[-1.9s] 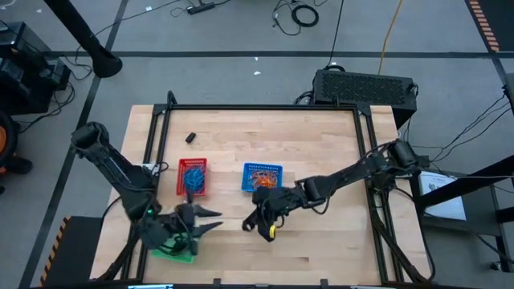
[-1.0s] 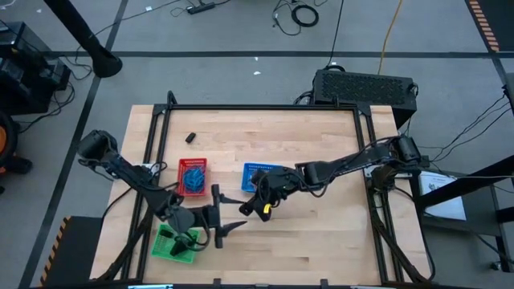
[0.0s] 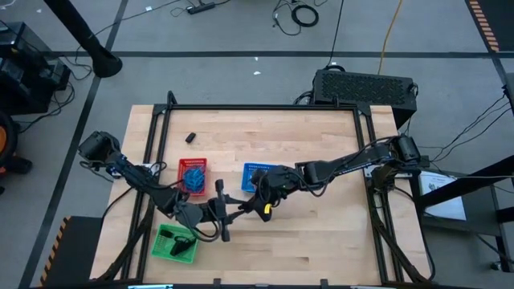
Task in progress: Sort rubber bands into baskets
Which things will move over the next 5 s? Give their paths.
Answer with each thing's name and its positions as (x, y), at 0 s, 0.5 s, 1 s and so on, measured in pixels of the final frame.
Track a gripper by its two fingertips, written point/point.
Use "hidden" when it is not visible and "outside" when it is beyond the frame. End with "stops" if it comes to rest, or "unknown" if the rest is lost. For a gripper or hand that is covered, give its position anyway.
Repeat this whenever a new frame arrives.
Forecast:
black rubber band: (243, 208) (243, 206) (213, 225) hidden hidden hidden (165, 242) stops
robot's left gripper: (250, 204)/(251, 211) (249, 210)/(249, 210) (218, 224)/(218, 224) (174, 250)/(174, 250) (177, 245)/(177, 245) (173, 238)/(176, 243) (186, 223)/(191, 226) (191, 158)/(197, 160) (188, 137)/(193, 140) stops
robot's right gripper: (243, 206)/(244, 206) (242, 201)/(243, 196) (259, 215)/(257, 209) (257, 209)/(255, 202) (258, 204)/(255, 196) (272, 201)/(269, 193) (282, 188)/(278, 180) (273, 159)/(271, 150) (266, 137)/(267, 131) stops

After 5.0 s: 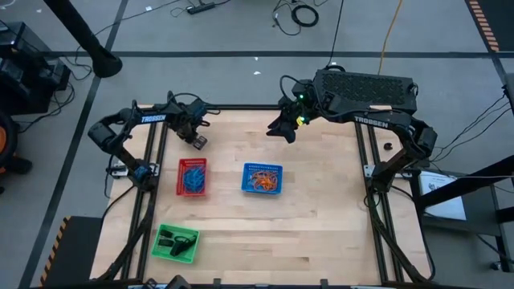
black rubber band: (190, 138) hidden hidden hidden hidden hidden hidden hidden hidden (177, 238) (177, 238)
robot's left gripper: (189, 140)/(190, 140) (192, 136)/(192, 136) (202, 170)/(202, 171) (186, 222)/(187, 223) (179, 238)/(179, 238) (175, 231)/(176, 236) (172, 228)/(174, 237) (173, 229)/(175, 239) (191, 219)/(195, 229) (238, 176)/(242, 186) (230, 131)/(233, 143)
robot's right gripper: (267, 134)/(268, 128) (271, 145)/(273, 139) (277, 170)/(277, 163) (280, 200)/(277, 191) (264, 206)/(265, 196) (261, 211)/(265, 203) (261, 210)/(265, 203) (259, 200)/(262, 190) (261, 194)/(261, 183) (288, 167)/(287, 156) (313, 145)/(314, 134)

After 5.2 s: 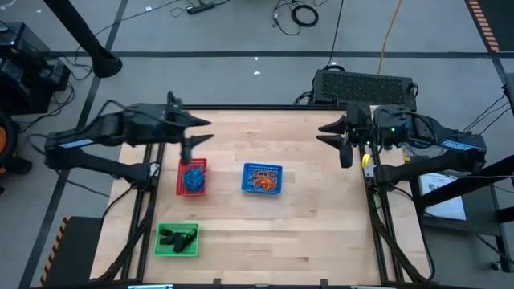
robot's left gripper: (213, 123)/(216, 135) (191, 132)/(194, 142) (200, 141)/(202, 148) (207, 152)/(208, 159) (196, 147)/(198, 154) stops
robot's right gripper: (316, 138)/(317, 131) (317, 146)/(317, 145) (321, 160)/(321, 160) (318, 166)/(318, 166) (318, 169)/(318, 169) (320, 164)/(320, 164) stops

